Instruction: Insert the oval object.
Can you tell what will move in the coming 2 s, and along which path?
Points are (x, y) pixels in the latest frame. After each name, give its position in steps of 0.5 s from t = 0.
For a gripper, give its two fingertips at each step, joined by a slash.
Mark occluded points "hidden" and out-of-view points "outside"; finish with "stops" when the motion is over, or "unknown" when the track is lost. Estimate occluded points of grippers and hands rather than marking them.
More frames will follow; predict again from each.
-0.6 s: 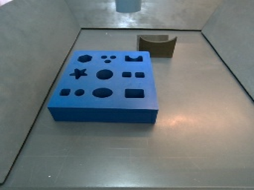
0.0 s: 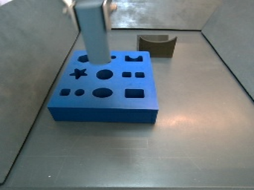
gray-blue oval peg: (94, 33) (96, 62) (95, 73) (99, 76) (98, 86)
gripper: (105, 26)/(83, 27) (105, 57)/(85, 58) (102, 70)/(84, 69) (107, 76)/(90, 75) (107, 87)/(90, 85)

